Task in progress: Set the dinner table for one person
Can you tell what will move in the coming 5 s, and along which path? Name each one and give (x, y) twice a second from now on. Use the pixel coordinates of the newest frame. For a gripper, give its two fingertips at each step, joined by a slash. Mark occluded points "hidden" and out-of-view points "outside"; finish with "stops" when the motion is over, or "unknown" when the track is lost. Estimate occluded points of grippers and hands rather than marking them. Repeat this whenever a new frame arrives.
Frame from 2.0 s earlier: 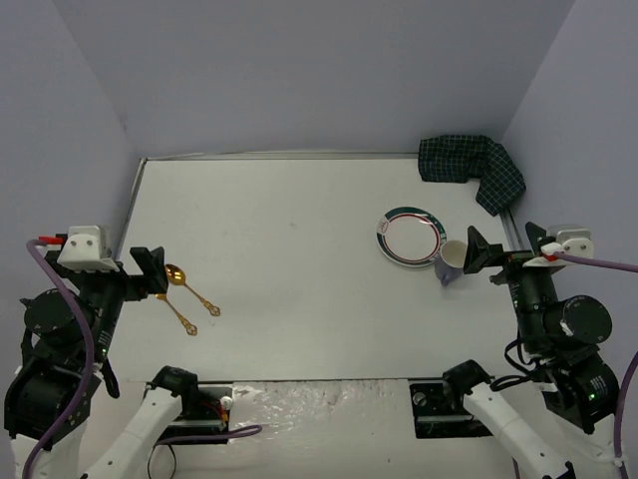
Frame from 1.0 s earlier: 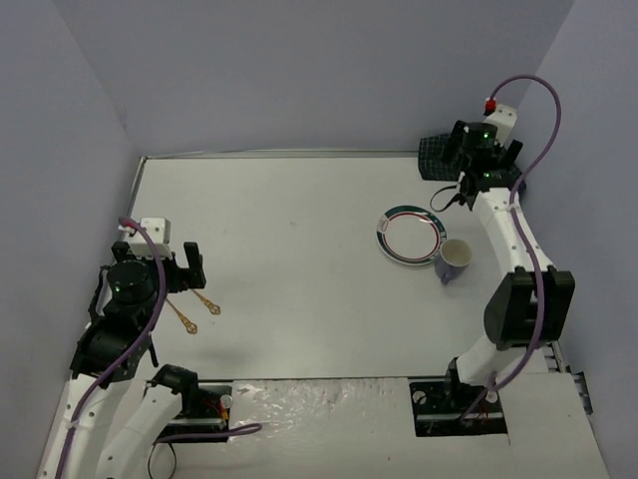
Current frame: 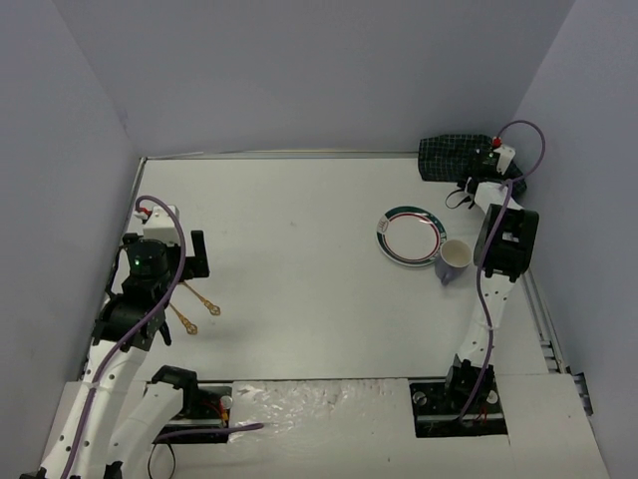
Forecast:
dark plaid cloth placemat: (473, 169) (468, 167) (398, 143) (337, 152) (325, 230) (317, 282) (319, 282) (319, 282) (319, 282) (313, 256) (306, 221)
robot's left gripper: (157, 253)/(200, 251) (156, 252)/(200, 250) (151, 252)/(196, 248) (149, 258)/(194, 251) (169, 258)/(210, 250) (215, 232)/(250, 227) (260, 199)/(291, 201) (281, 215)/(308, 221) (292, 213)/(310, 218) (296, 218)/(298, 219) (236, 170)/(238, 170)
robot's right gripper: (472, 187)/(495, 198) (482, 189)/(483, 190) (396, 110)/(398, 110) (329, 151)/(331, 149) (307, 314)/(308, 312) (317, 292)/(343, 273) (361, 308)/(392, 308) (365, 316)/(397, 317) (368, 312)/(391, 313) (376, 306)/(378, 306) (371, 212)/(373, 212)

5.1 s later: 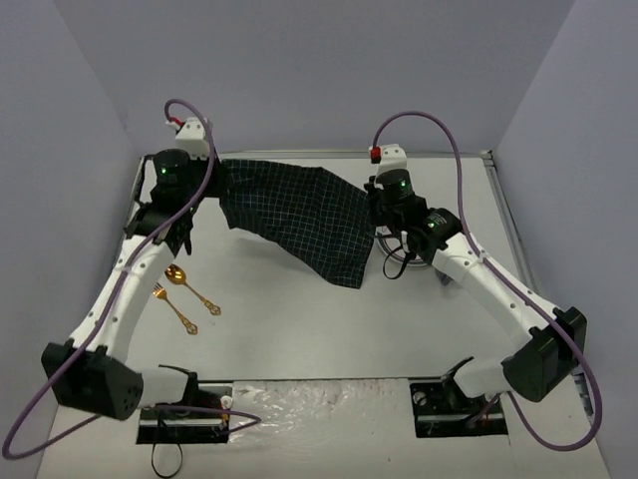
dark plaid cloth placemat: (304, 214) (299, 234) (303, 264) (295, 265) (287, 259) (282, 251) (282, 251) (281, 251) (277, 249) (270, 248) (266, 249)
robot's left gripper: (225, 171)/(228, 171) (199, 204)/(201, 204) (211, 255)/(213, 254) (205, 259)/(207, 258) (199, 252)/(201, 251) (187, 239)/(201, 227) (215, 226)/(222, 222) (219, 236)/(222, 234) (209, 234)/(211, 232) (199, 236)/(204, 233) (242, 195)/(250, 191)
robot's right gripper: (374, 205)/(376, 204) (406, 177)/(408, 177) (359, 188)/(361, 188) (327, 197)/(328, 197) (312, 184)/(315, 182) (311, 186)/(328, 173) (334, 197)/(340, 196) (338, 226)/(341, 226) (338, 220)/(342, 220) (329, 197)/(345, 195) (329, 232)/(344, 231)

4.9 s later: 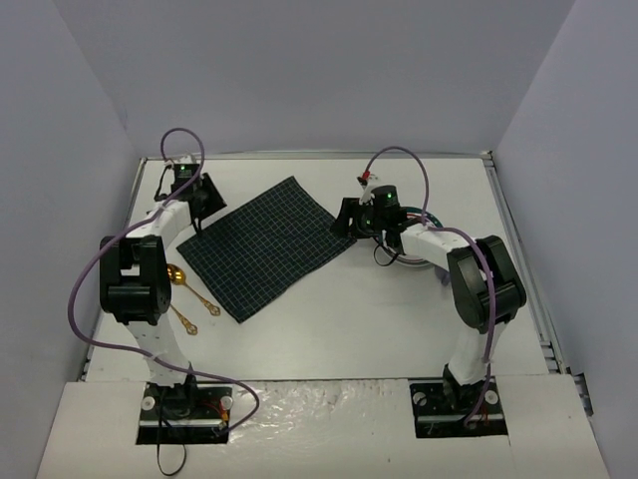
green-rimmed white plate: (411, 237) (411, 237) (411, 237) (411, 237) (411, 237) (411, 237) (411, 237) (411, 237) (412, 236) (408, 237) (370, 241)
robot's left gripper: (218, 210)/(226, 205) (272, 202)/(277, 200) (272, 207)/(278, 205) (270, 208)/(275, 206) (260, 206)/(267, 203) (260, 185)/(280, 179) (328, 233)/(356, 229) (367, 254)/(395, 248) (379, 246)/(398, 238) (383, 244)/(385, 243) (316, 224)/(318, 223)
robot's right gripper: (332, 229)/(347, 228) (323, 238)/(336, 237) (321, 241)/(334, 239) (325, 241)/(339, 240) (329, 224)/(346, 221) (358, 193)/(387, 190) (399, 222)/(436, 222) (413, 241)/(450, 242) (417, 247)/(454, 249) (417, 250)/(454, 251) (410, 250)/(448, 249)

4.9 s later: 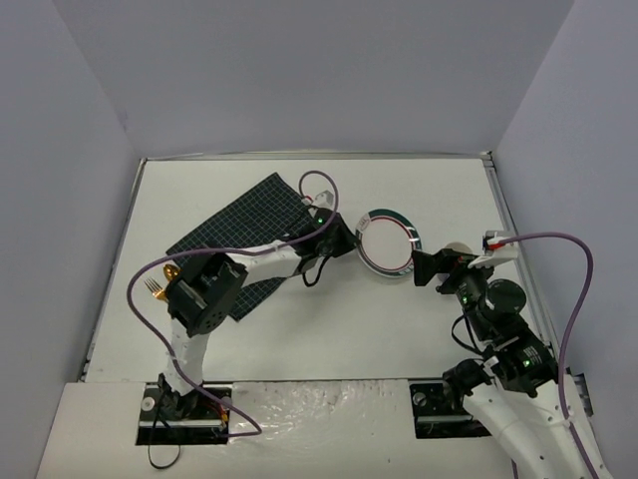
green-rimmed white plate: (388, 242) (300, 235) (256, 231) (255, 235) (256, 239) stops
purple mug: (453, 260) hidden hidden hidden hidden hidden (453, 260) (453, 260) (445, 260) (392, 257) (335, 271)
robot's left gripper: (358, 241)/(360, 241) (264, 228)/(265, 227) (220, 245)/(221, 243) (228, 244)/(229, 242) (230, 258)/(235, 248) (208, 256)/(227, 231) (185, 251)/(217, 235) (179, 259)/(214, 247) stops
robot's right gripper: (414, 250)/(451, 251) (404, 250)/(442, 248) (399, 251)/(436, 247) (394, 251)/(431, 245) (392, 254)/(428, 248) (402, 250)/(440, 251) (410, 242)/(448, 252) (428, 242)/(457, 253) (439, 250)/(445, 252) (396, 249)/(399, 248) (320, 273)/(321, 271)

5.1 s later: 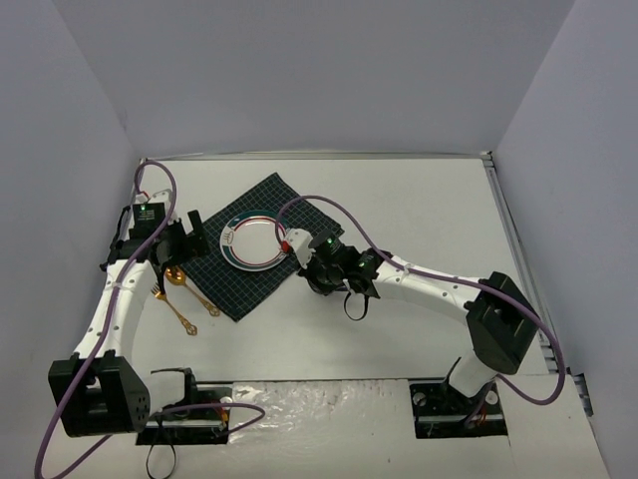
purple mug: (324, 277) (319, 281) (319, 281) (319, 281) (319, 281) (319, 281) (320, 275) (284, 197) (277, 186) (271, 185) (272, 184)
robot's left gripper: (174, 260)/(210, 248) (174, 260)/(210, 248) (206, 259)/(243, 253) (281, 269)/(318, 273) (292, 275)/(317, 278) (297, 277)/(306, 278) (301, 269)/(303, 269) (264, 193)/(266, 193) (260, 185)/(263, 184) stops
robot's right gripper: (311, 283)/(313, 280) (302, 290)/(306, 283) (302, 287)/(321, 254) (369, 247)/(409, 234) (385, 247)/(427, 239) (385, 250)/(427, 241) (385, 251)/(427, 243) (381, 253)/(421, 244) (373, 255)/(412, 244) stops

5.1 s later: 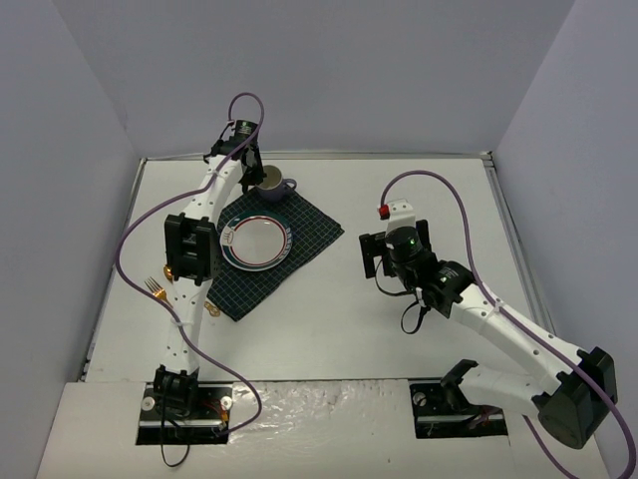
gold fork: (171, 306) (171, 306) (171, 306) (171, 306) (171, 306) (171, 306) (171, 306) (171, 306) (172, 308) (183, 306) (215, 278)
robot's left gripper: (256, 185)/(259, 184) (255, 183)/(258, 183) (251, 179)/(260, 176) (235, 177)/(265, 169) (179, 193)/(215, 180) (168, 306)/(195, 287) (158, 319)/(171, 302) (161, 311)/(169, 301) (165, 301)/(166, 299) (166, 304)/(167, 302) (214, 267)/(216, 265)
robot's right gripper: (369, 257)/(407, 247) (368, 256)/(406, 246) (367, 256)/(405, 246) (366, 256)/(404, 246) (363, 259)/(401, 247) (360, 272)/(394, 258) stops

